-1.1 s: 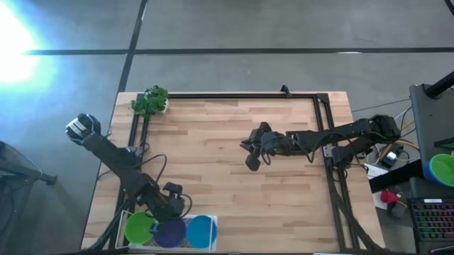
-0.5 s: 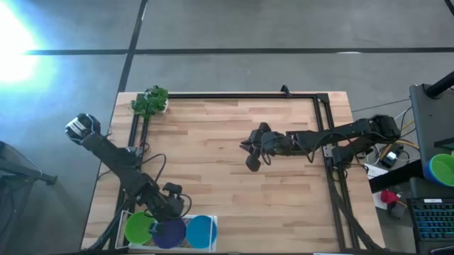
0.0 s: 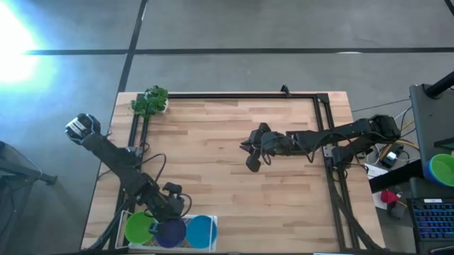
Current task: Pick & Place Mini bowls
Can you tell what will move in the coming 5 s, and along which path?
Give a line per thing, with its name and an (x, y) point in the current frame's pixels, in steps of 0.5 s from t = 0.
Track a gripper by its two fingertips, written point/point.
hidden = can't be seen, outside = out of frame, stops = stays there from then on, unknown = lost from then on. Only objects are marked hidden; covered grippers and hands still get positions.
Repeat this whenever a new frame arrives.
robot's left gripper: (178, 217)/(176, 220) (172, 219)/(171, 222) (176, 213)/(175, 216) (182, 183)/(182, 183) (171, 157)/(171, 157) (156, 141)/(156, 141) (140, 126)/(140, 126) (136, 122)/(136, 122) (145, 130)/(145, 130) (157, 141)/(157, 141) (168, 151)/(168, 151)
robot's right gripper: (240, 146)/(241, 144) (240, 149)/(241, 146) (240, 148)/(241, 146) (249, 144)/(250, 143) (270, 137)/(270, 137) (295, 132)/(295, 132) (313, 130)/(313, 130) (315, 125)/(315, 125) (306, 129)/(306, 129) (297, 135)/(297, 135) (289, 142)/(289, 142)

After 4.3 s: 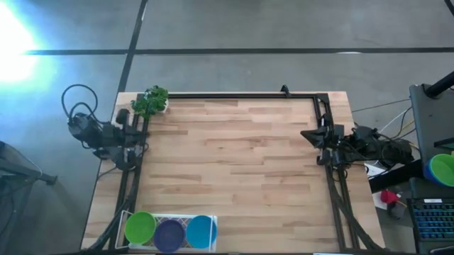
robot's left gripper: (152, 137)/(152, 137) (164, 148)/(164, 148) (171, 155)/(171, 155) (174, 159)/(174, 159) stops
robot's right gripper: (301, 132)/(301, 132) (291, 139)/(291, 139) (288, 143)/(288, 143) stops

